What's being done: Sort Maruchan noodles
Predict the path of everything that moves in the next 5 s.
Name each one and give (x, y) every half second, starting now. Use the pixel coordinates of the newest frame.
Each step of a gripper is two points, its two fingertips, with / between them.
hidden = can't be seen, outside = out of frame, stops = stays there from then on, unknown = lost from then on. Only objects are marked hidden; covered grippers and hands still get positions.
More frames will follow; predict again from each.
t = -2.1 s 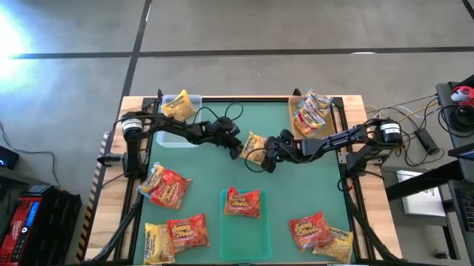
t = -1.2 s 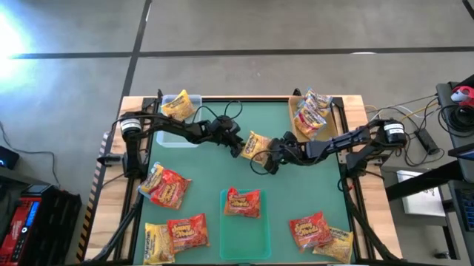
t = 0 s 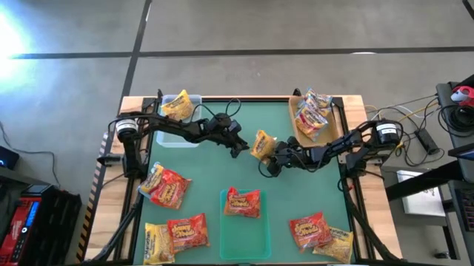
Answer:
yellow noodle packet: (264, 147) (264, 147) (263, 147) (263, 147) (264, 146) (264, 141) (258, 131) (238, 124) (209, 115) (183, 117) (182, 115)
robot's left gripper: (247, 144)/(249, 147) (253, 137)/(255, 142) (254, 137)/(258, 141) (259, 140)/(263, 145) (258, 142)/(260, 144) (258, 138)/(260, 140) (257, 128)/(259, 130) (236, 120)/(238, 123) (206, 109)/(209, 113) (183, 112)/(186, 116) (181, 111)/(184, 116)

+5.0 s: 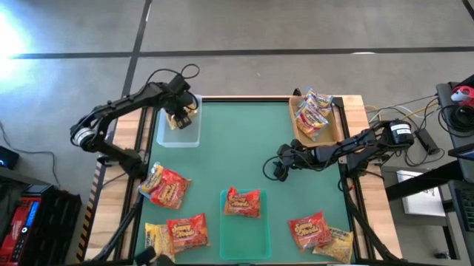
red noodle packet: (188, 232) (188, 232) (188, 232) (188, 232) (188, 232) (188, 232) (190, 231) (199, 219) (208, 196) (217, 171) (223, 159)
robot's left gripper: (181, 111)/(184, 116) (170, 104)/(174, 110) (172, 104)/(177, 109) (201, 134)/(204, 141) (180, 205)/(180, 212) (180, 232)/(180, 239) (180, 235)/(180, 241) (194, 219)/(194, 226) (205, 193)/(206, 200) (208, 163)/(210, 170) (214, 150)/(216, 158)

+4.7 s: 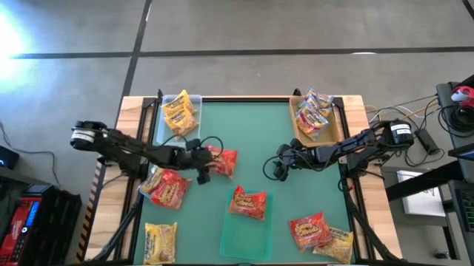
red noodle packet: (220, 161) (224, 157) (224, 157) (230, 156) (237, 155) (237, 155) (238, 155) (238, 155) (241, 154) (246, 153) (248, 153)
robot's left gripper: (211, 158)/(213, 165) (216, 146)/(218, 153) (207, 168)/(211, 172) (213, 158)/(217, 163) (217, 157)/(221, 162) (200, 153)/(206, 158) (215, 153)/(219, 158) (224, 154)/(228, 160) (228, 155)/(232, 160) (236, 154)/(239, 160) (236, 153)/(239, 160)
robot's right gripper: (273, 161)/(277, 154) (269, 160)/(273, 152) (259, 155)/(263, 147) (257, 149)/(261, 141) (260, 151)/(264, 143) (261, 151)/(265, 144) (262, 150)/(266, 142) (264, 147)/(269, 140) (265, 144)/(271, 138) (264, 147)/(269, 141) (261, 151)/(265, 147)

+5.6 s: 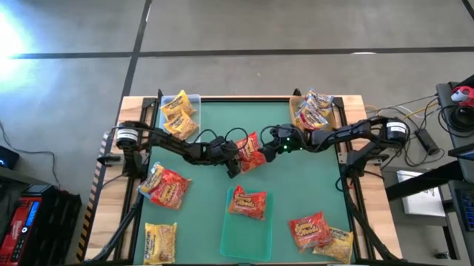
red noodle packet: (248, 153) (248, 153) (247, 153) (247, 154) (247, 154) (248, 153) (249, 157) (253, 177) (248, 211) (247, 217) (247, 220)
robot's left gripper: (236, 153)/(239, 159) (236, 153)/(239, 159) (236, 153)/(239, 159) (236, 153)/(239, 159) (236, 152)/(239, 158) (231, 149)/(234, 156) (226, 148)/(229, 154) (213, 145)/(217, 151) (212, 144)/(216, 151) (205, 160)/(208, 166) (176, 174)/(181, 180)
robot's right gripper: (258, 150)/(262, 146) (256, 150)/(260, 147) (252, 151)/(257, 148) (250, 152)/(253, 149) (251, 151)/(251, 150) (251, 152)/(251, 151) (252, 147)/(252, 147) (256, 174)/(256, 174) (252, 207)/(252, 207) (250, 212)/(249, 208) (249, 200)/(248, 193)

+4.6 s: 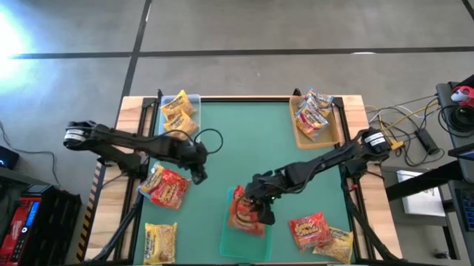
red noodle packet: (170, 188) (170, 188) (170, 188) (180, 188) (189, 186) (192, 184) (195, 180) (214, 171) (234, 163) (243, 158) (243, 155)
robot's left gripper: (201, 163)/(204, 169) (169, 175)/(174, 180) (160, 186)/(166, 191) (175, 185)/(180, 191) (196, 171)/(201, 176) (184, 192)/(189, 197) (181, 186)/(186, 191) (205, 175)/(209, 181) (223, 163)/(226, 170) (231, 151)/(233, 158) (233, 159)/(237, 165)
robot's right gripper: (251, 210)/(250, 205) (248, 199)/(247, 193) (246, 198)/(244, 191) (246, 198)/(245, 191) (246, 198)/(245, 191) (248, 197)/(247, 191) (248, 193)/(247, 187) (250, 192)/(249, 185) (255, 180)/(255, 174) (263, 151)/(264, 145) (257, 154)/(258, 148)

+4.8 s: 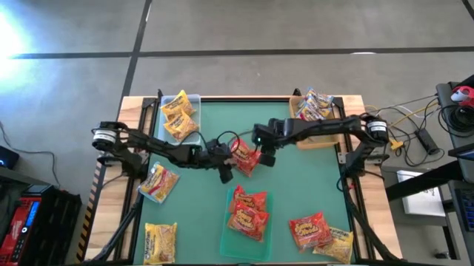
robot's left gripper: (233, 157)/(236, 164) (233, 157)/(236, 163) (231, 152)/(235, 157) (230, 152)/(234, 158) (230, 152)/(235, 157) (230, 151)/(235, 157) (231, 151)/(235, 157) (230, 151)/(234, 156) (230, 150)/(234, 156) (228, 147)/(233, 152) (219, 147)/(223, 153)
robot's right gripper: (264, 148)/(265, 142) (253, 148)/(254, 143) (251, 142)/(253, 137) (249, 137)/(255, 130) (247, 139)/(253, 133) (245, 143)/(251, 137) (243, 145)/(249, 139) (238, 151)/(244, 146) (240, 152)/(243, 148) (243, 151)/(245, 150) (248, 148)/(250, 145)

